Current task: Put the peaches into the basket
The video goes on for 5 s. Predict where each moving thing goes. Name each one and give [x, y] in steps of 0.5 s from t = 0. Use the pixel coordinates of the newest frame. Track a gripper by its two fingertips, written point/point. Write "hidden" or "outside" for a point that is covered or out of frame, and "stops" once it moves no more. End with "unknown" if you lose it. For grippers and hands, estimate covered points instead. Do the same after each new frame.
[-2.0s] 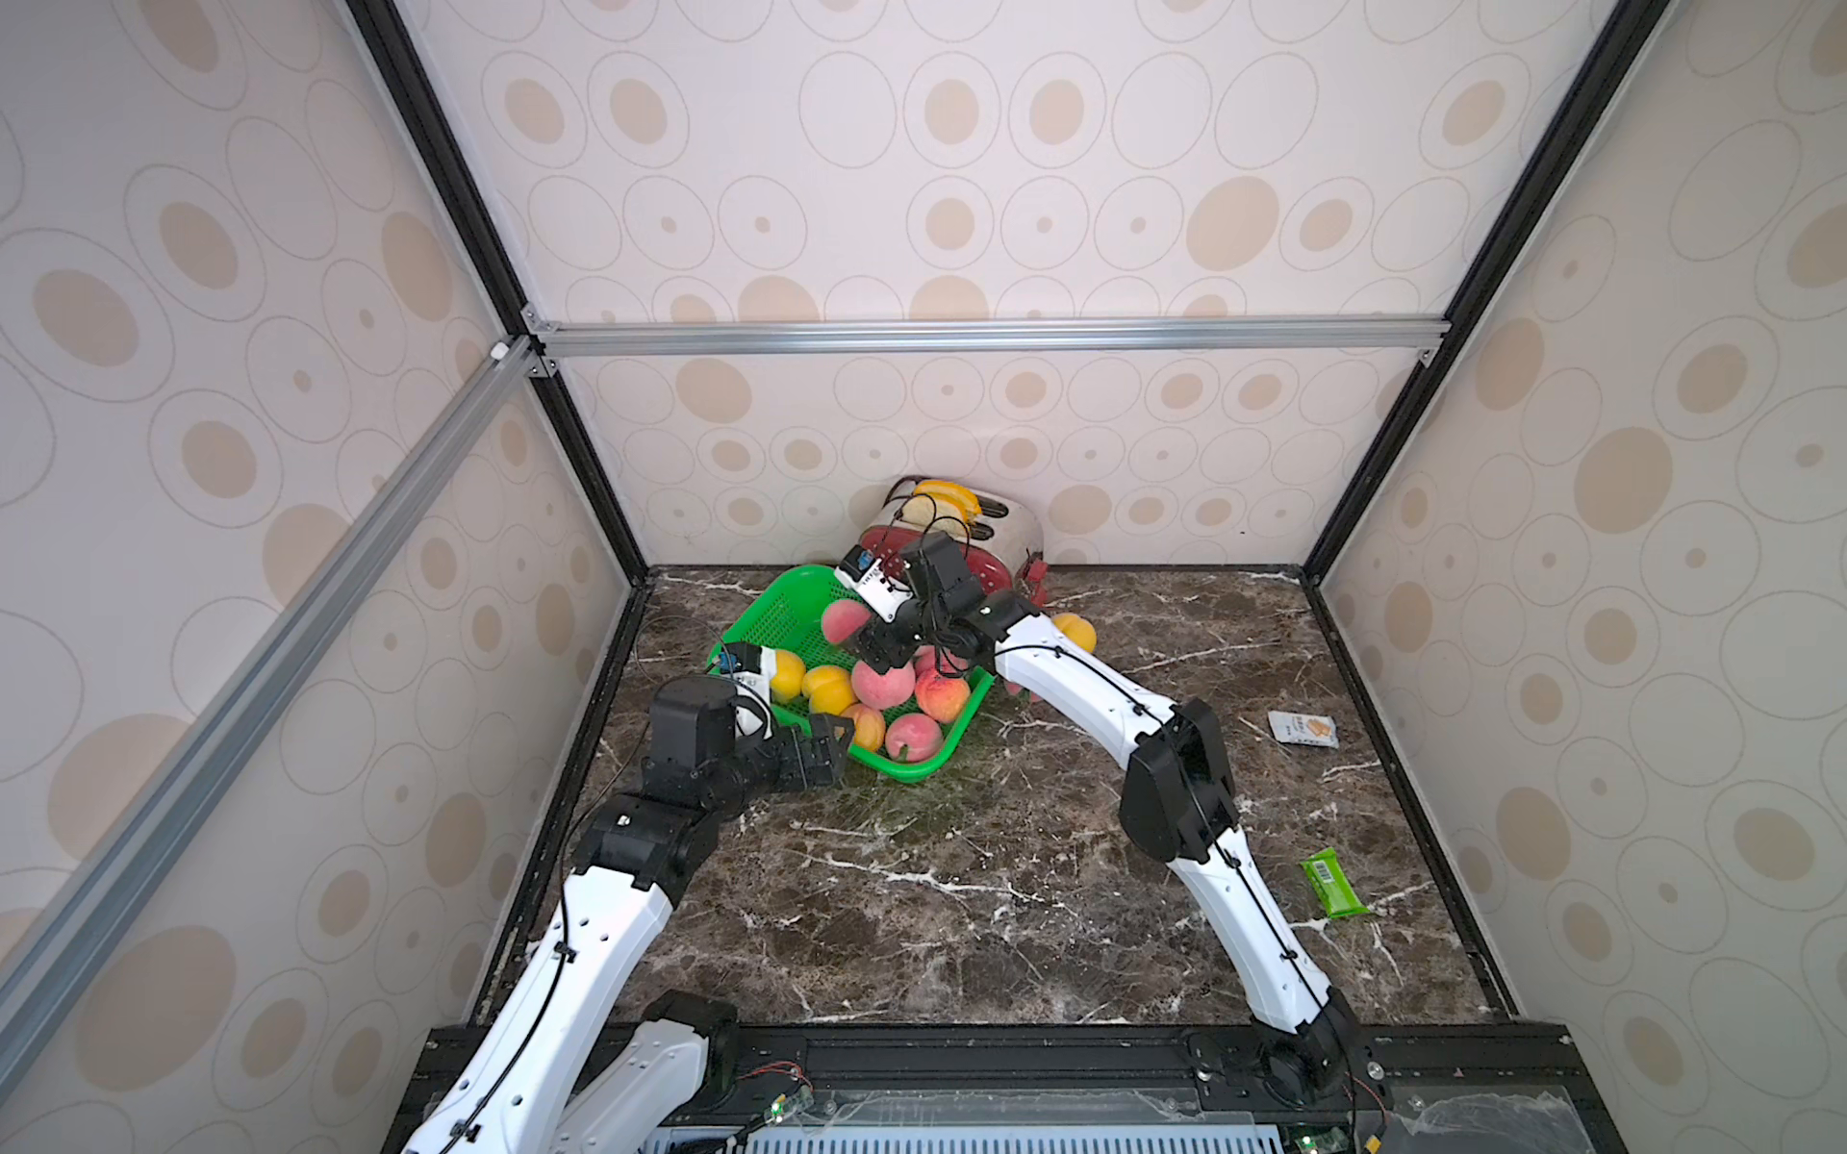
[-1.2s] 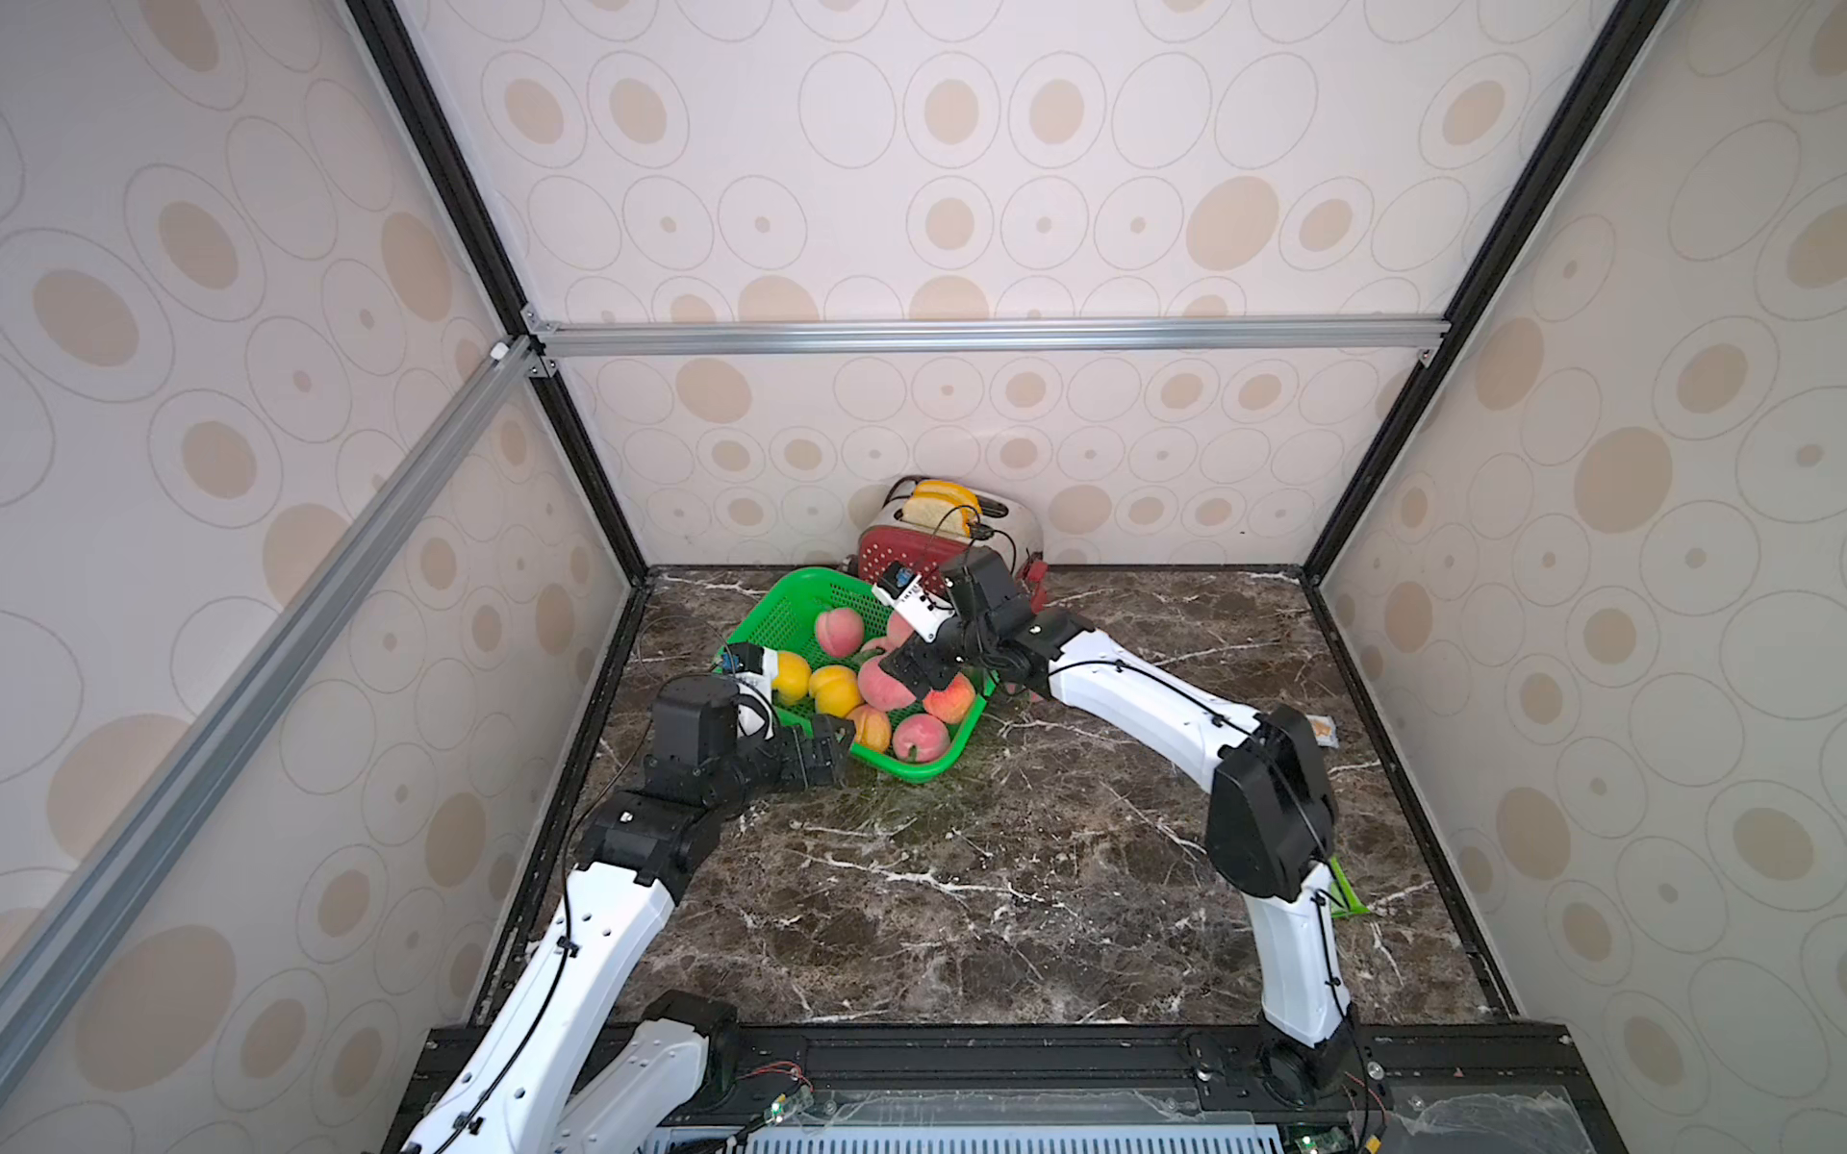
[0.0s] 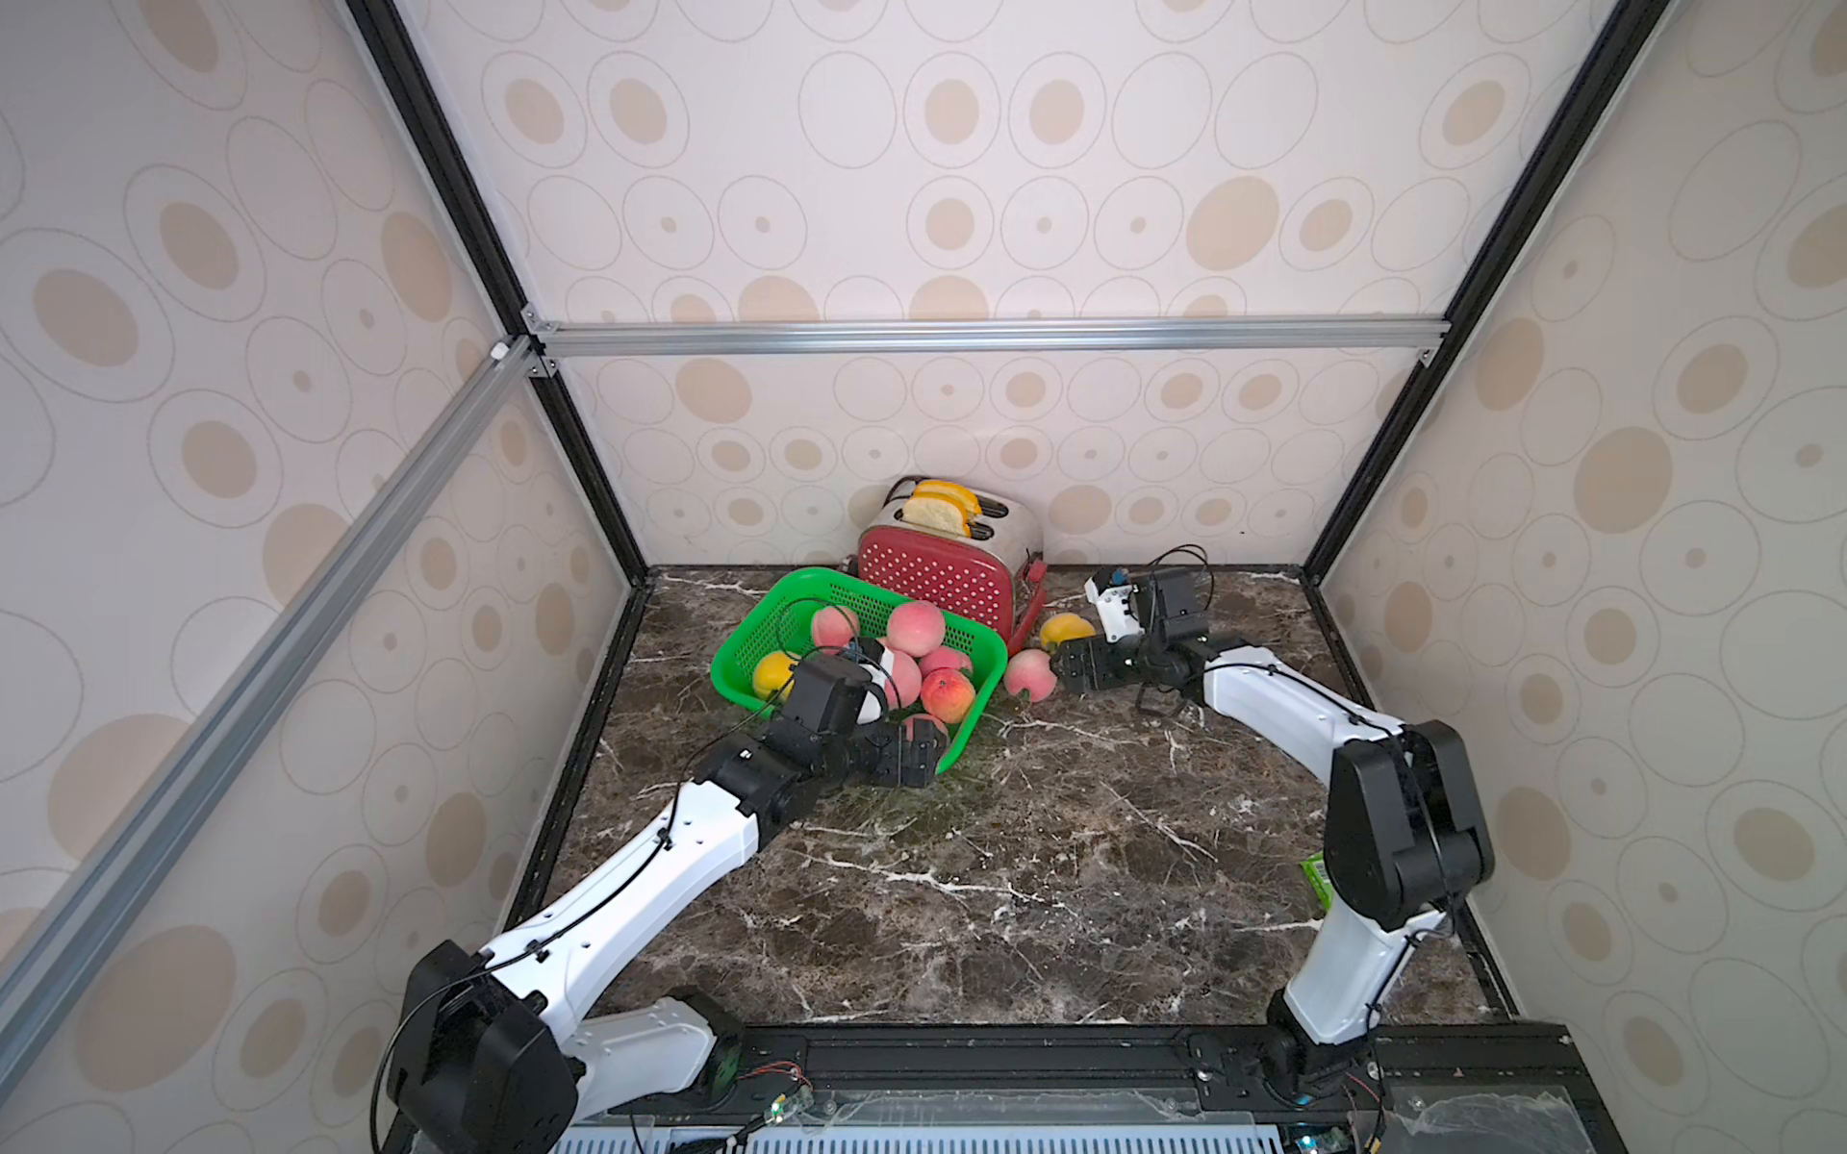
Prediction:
pink peach: [1027, 675] [1027, 675] [1027, 675] [1027, 675] [1027, 675] [1027, 675] [1029, 681] [1036, 692] [1048, 700] [1042, 736] [1016, 760]
robot's left gripper: [876, 739]/[944, 742] [863, 730]/[932, 733] [848, 725]/[917, 725] [843, 723]/[912, 722] [839, 724]/[907, 722] [836, 727]/[904, 725] [835, 728]/[904, 726] [847, 737]/[914, 739] [899, 751]/[960, 767] [933, 737]/[986, 741] [941, 743]/[991, 734]
robot's right gripper: [1052, 663]/[1107, 660] [1029, 666]/[1079, 669] [1014, 672]/[1063, 675] [1011, 672]/[1056, 675] [1013, 672]/[1052, 675] [1011, 672]/[1054, 675] [1015, 674]/[1048, 676] [1034, 690]/[1066, 693] [1045, 700]/[1073, 699] [1047, 753]/[1069, 734] [1021, 784]/[1044, 744]

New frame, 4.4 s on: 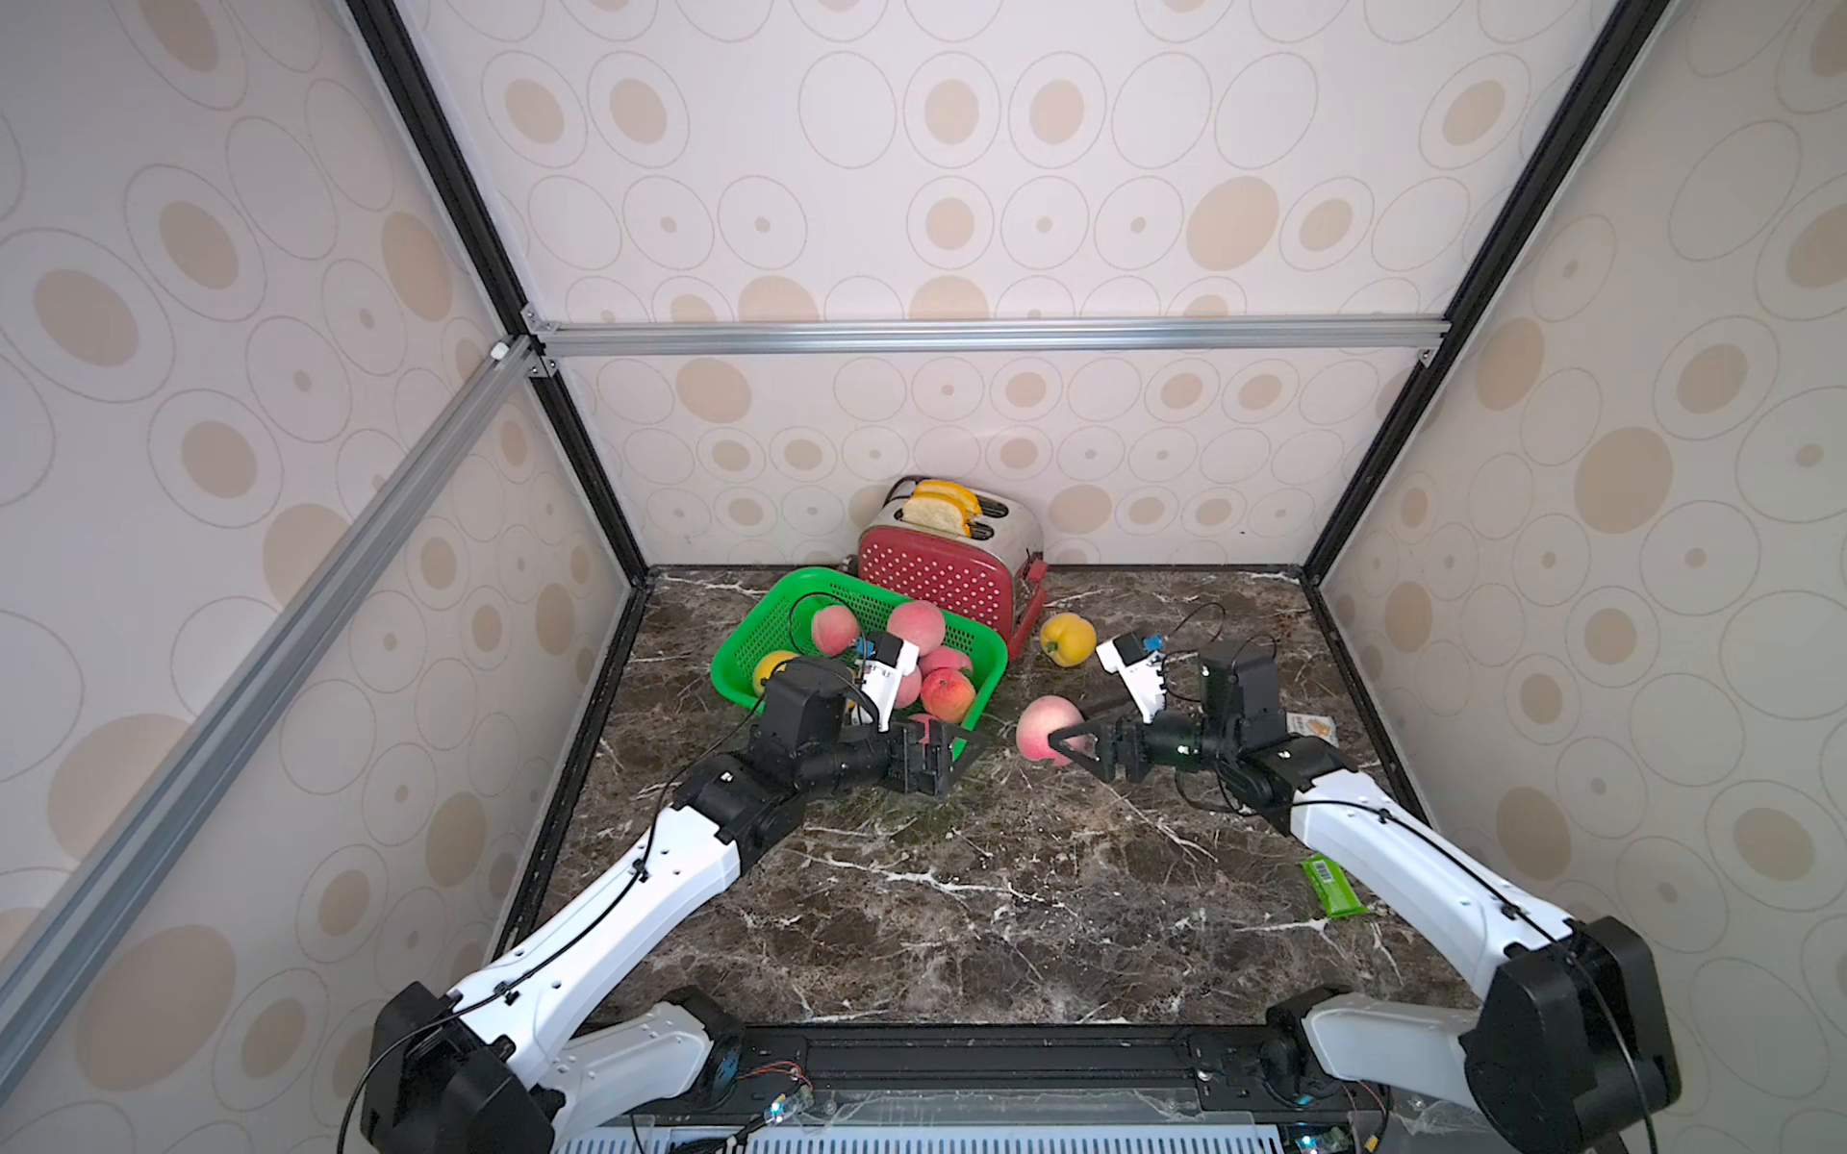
pink peach: [1048, 730] [1019, 759] [1007, 767] [1002, 762] [995, 752] [991, 745] [973, 727] [900, 667] [848, 610] [825, 608] [813, 616]
robot's left gripper: [930, 736]/[984, 744] [939, 737]/[990, 730] [954, 743]/[1000, 730] [966, 751]/[1012, 738] [971, 752]/[1014, 739] [978, 753]/[1015, 740] [979, 754]/[1010, 743] [898, 707]/[938, 694] [836, 614]/[884, 604] [808, 613]/[855, 606] [787, 629]/[833, 621]
robot's right gripper: [1051, 739]/[1074, 726] [1022, 783]/[1044, 745] [1010, 796]/[1031, 751] [999, 786]/[1020, 740] [993, 780]/[1015, 734] [987, 773]/[1011, 727] [985, 771]/[1011, 722] [989, 779]/[1027, 720] [1000, 770]/[1043, 715] [1025, 739]/[1073, 698] [1046, 714]/[1100, 693]

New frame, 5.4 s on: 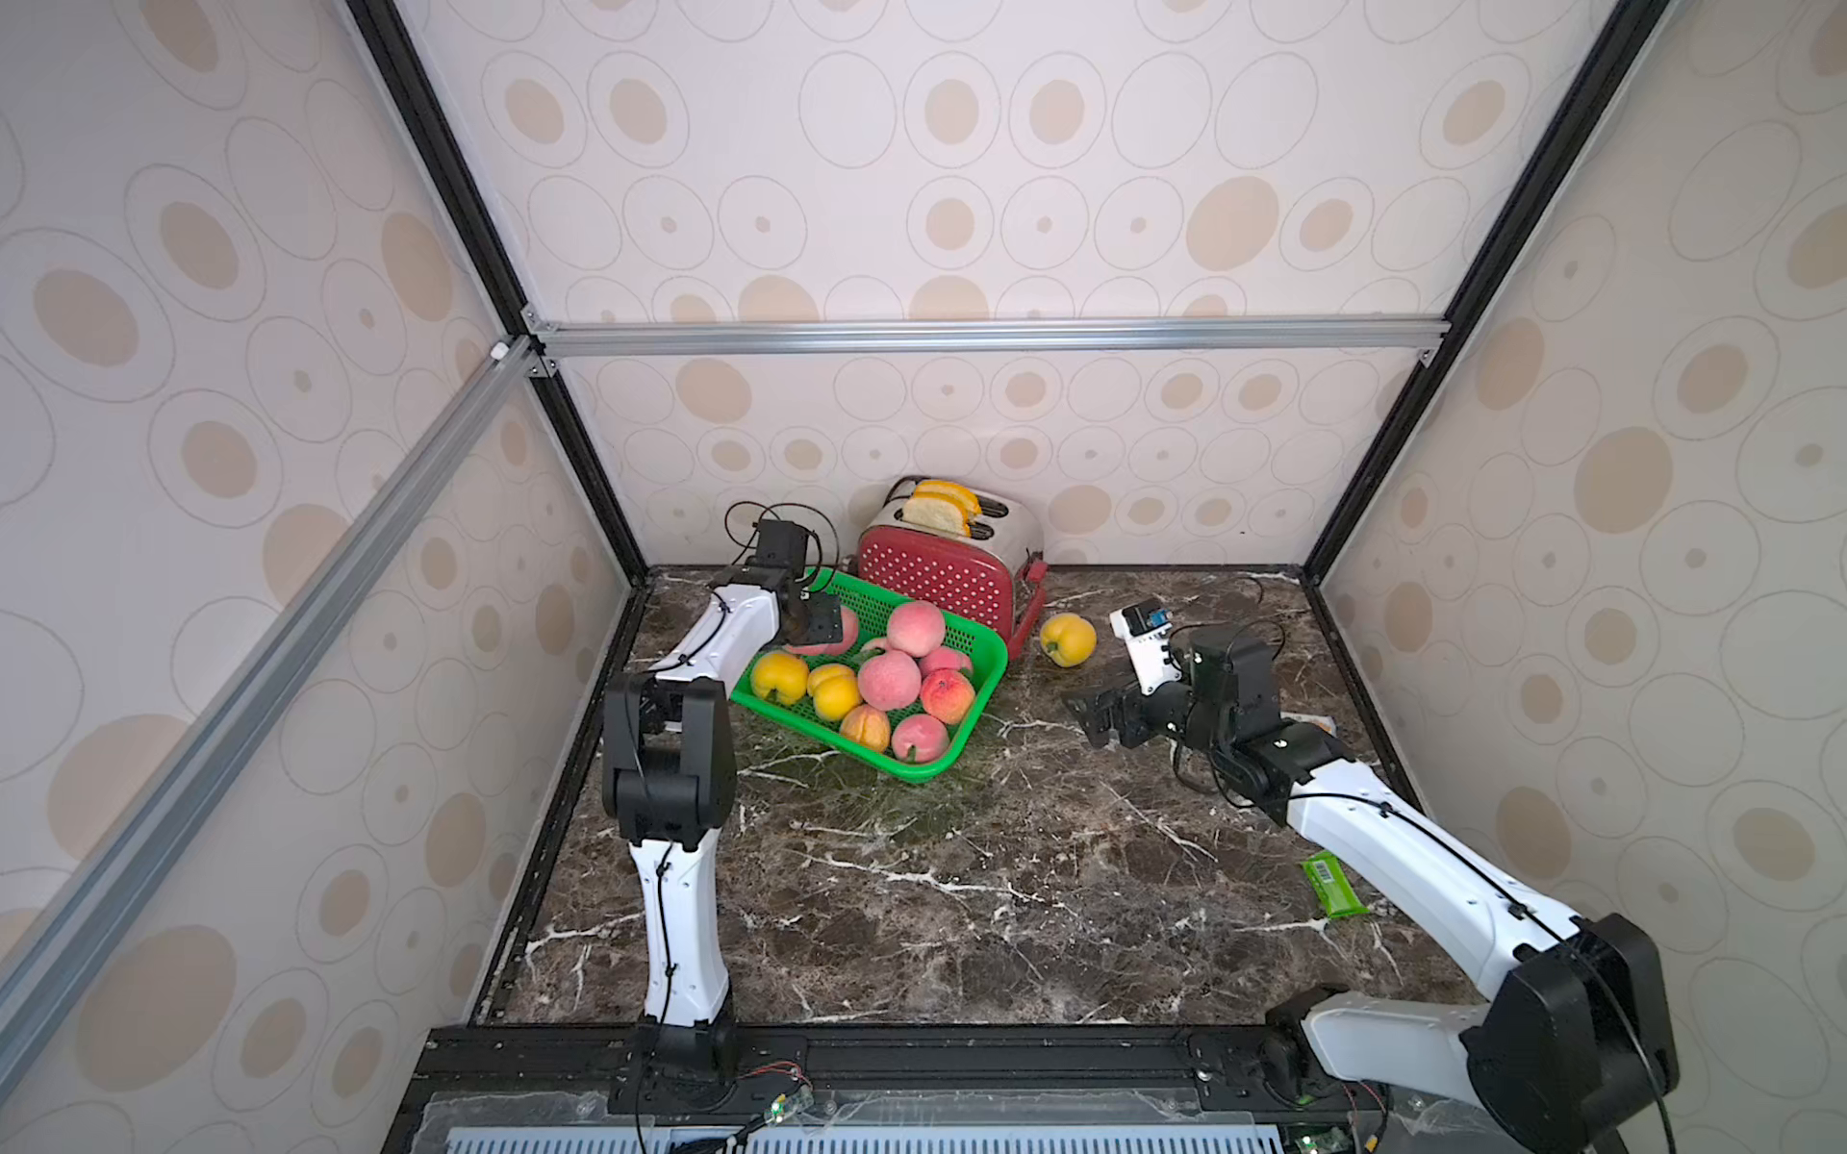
yellow peach: [1068, 638] [1068, 638] [1068, 638] [1068, 638] [1068, 638] [1068, 638] [1068, 640] [1069, 644] [1070, 648] [1053, 660] [1023, 679]
robot's left gripper: [781, 636]/[832, 627] [773, 638]/[835, 628] [773, 637]/[842, 627] [851, 697]/[919, 710] [863, 719]/[928, 735] [864, 717]/[930, 732] [860, 717]/[926, 731] [857, 716]/[924, 730] [853, 717]/[921, 730] [856, 729]/[923, 739] [869, 731]/[933, 738]
robot's right gripper: [1064, 694]/[1121, 675] [1092, 656]/[1151, 648] [1087, 659]/[1141, 657] [1063, 636]/[1111, 632] [1062, 633]/[1109, 627] [1062, 630]/[1107, 627] [1058, 638]/[1101, 637] [1056, 640]/[1089, 639] [1057, 641]/[1086, 640] [1080, 653]/[1111, 651] [1042, 685]/[1072, 666]

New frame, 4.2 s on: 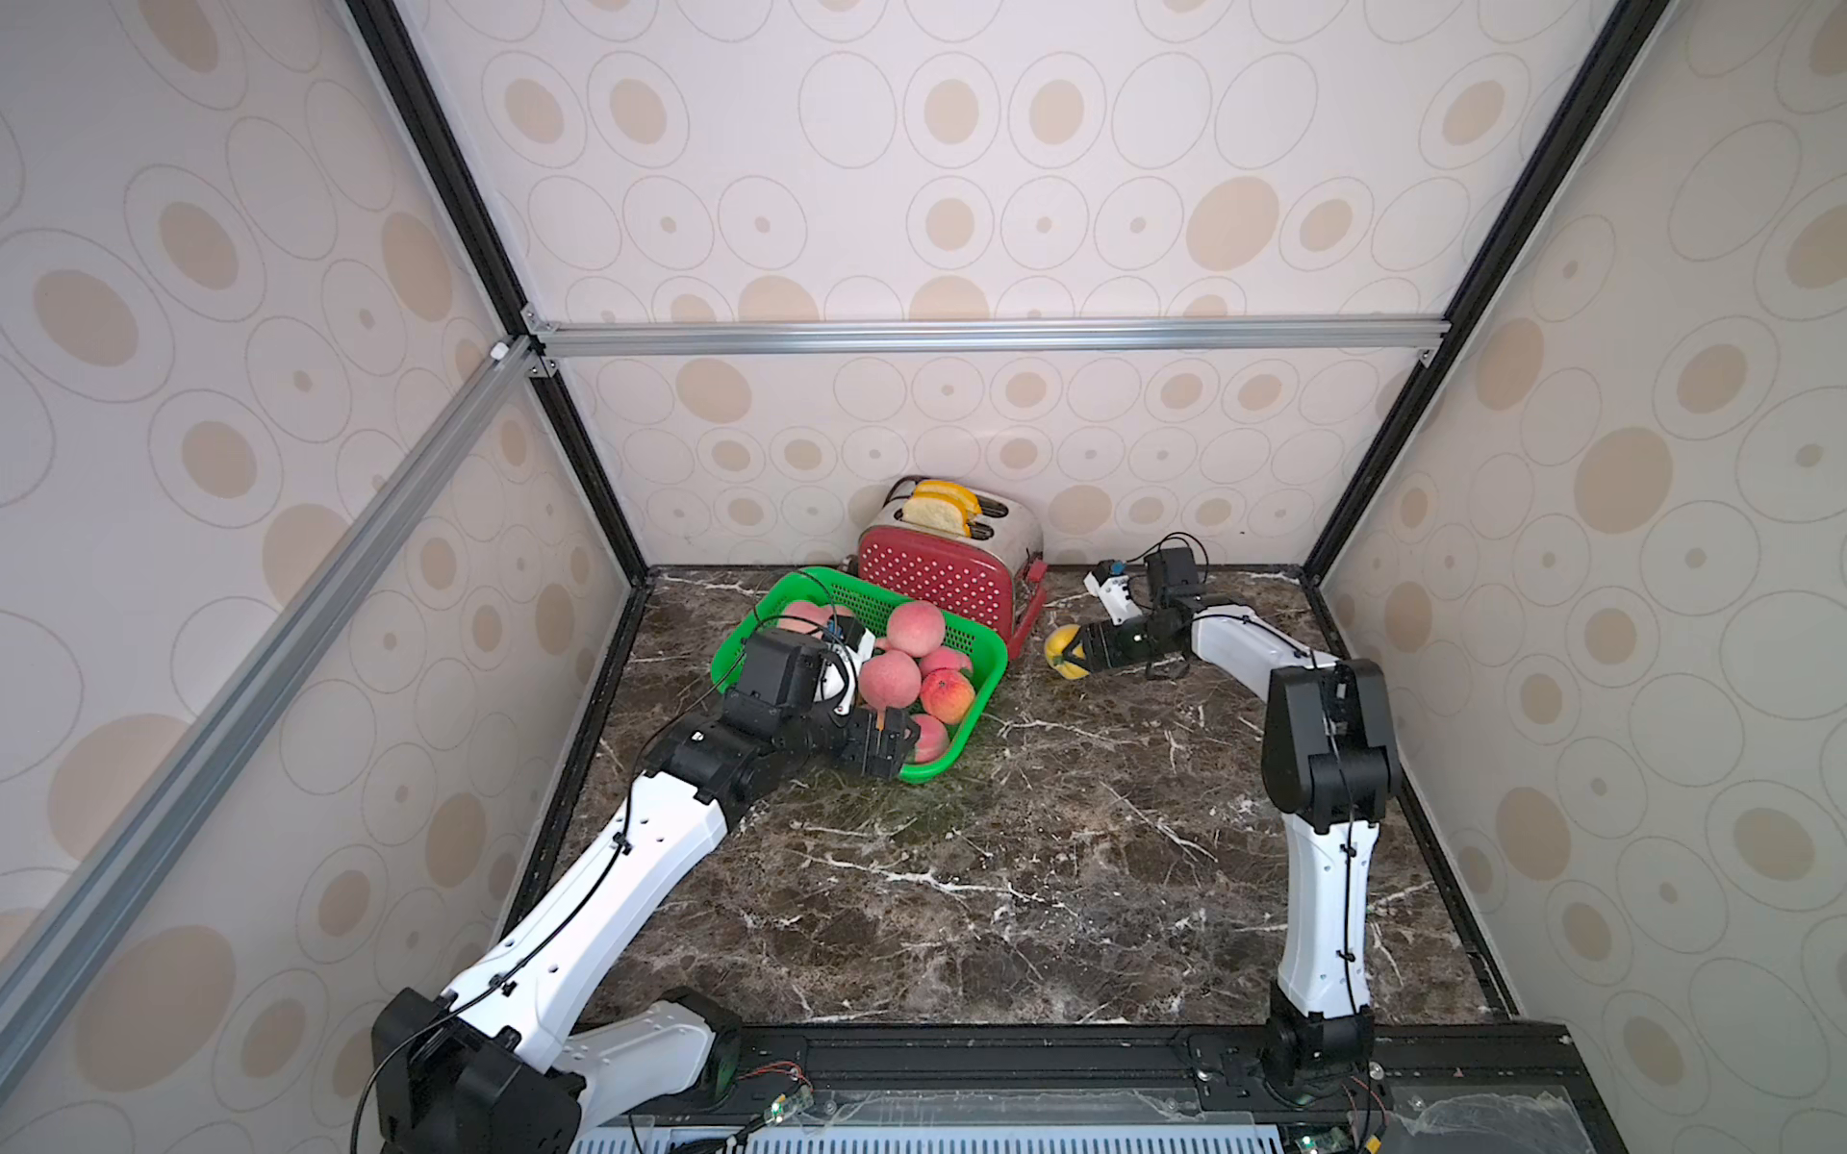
yellow peach: [1071, 649] [1041, 668] [1011, 687] [982, 687] [954, 658] [926, 629] [886, 630] [846, 635] [834, 646] [822, 666] [825, 671]
robot's left gripper: [852, 720]/[920, 732] [867, 732]/[931, 740] [874, 731]/[937, 736] [834, 711]/[898, 707] [810, 730]/[874, 719] [804, 729]/[869, 718] [782, 734]/[849, 722] [769, 746]/[837, 731] [747, 754]/[818, 737] stops
robot's right gripper: [1064, 654]/[1095, 652] [1068, 664]/[1100, 656] [1022, 702]/[1050, 674] [967, 715]/[992, 682] [939, 650]/[972, 622] [929, 653]/[961, 626] [882, 655]/[913, 625] [843, 659]/[873, 627] [833, 669]/[862, 638] [822, 690]/[849, 657] [826, 696]/[857, 654]

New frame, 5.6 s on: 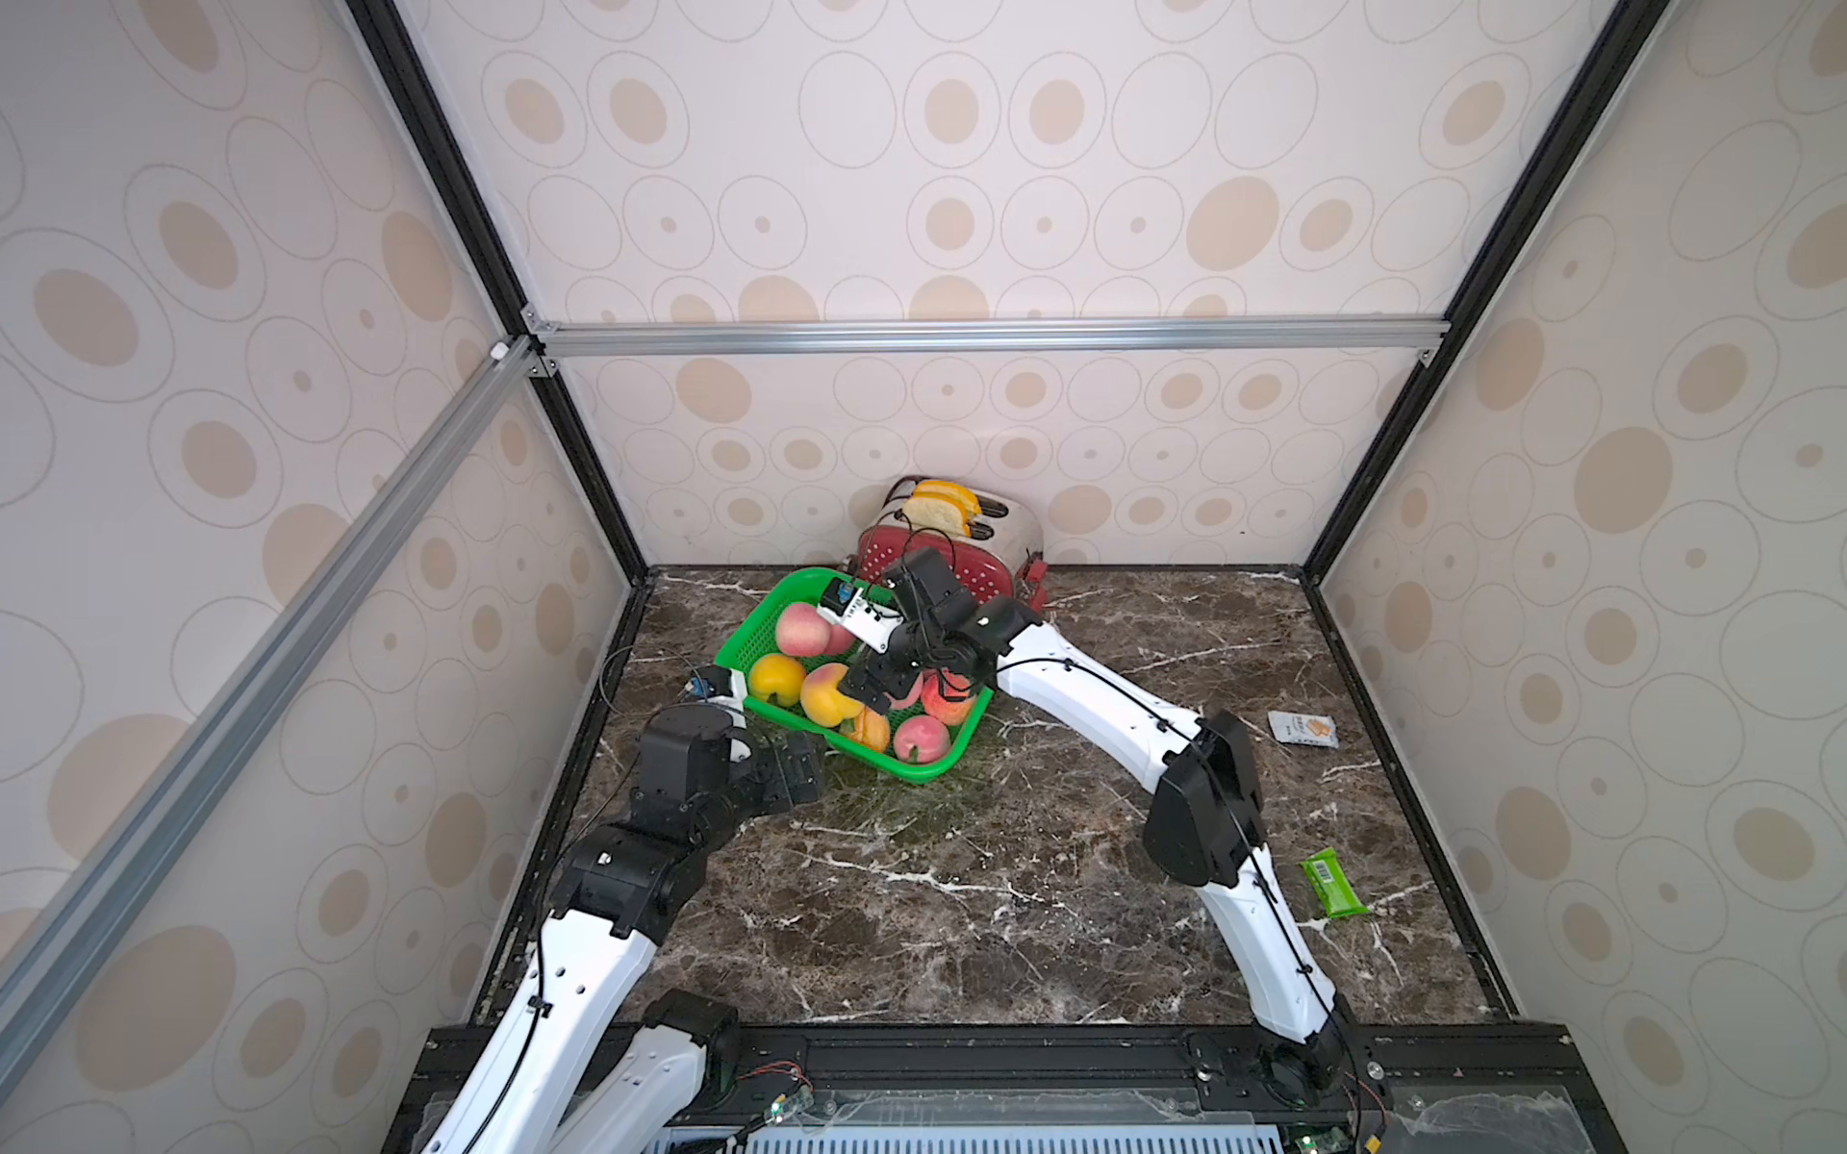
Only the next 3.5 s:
robot's left gripper: [748, 758]/[821, 741] [745, 765]/[820, 749] [713, 743]/[789, 724] [697, 747]/[770, 740] [696, 734]/[765, 726] [682, 734]/[751, 722] stops
robot's right gripper: [838, 690]/[875, 642] [918, 708]/[965, 656] [1228, 744]/[1310, 748] [1216, 758]/[1288, 760] [1218, 742]/[1288, 747] [1225, 721]/[1297, 728] stops

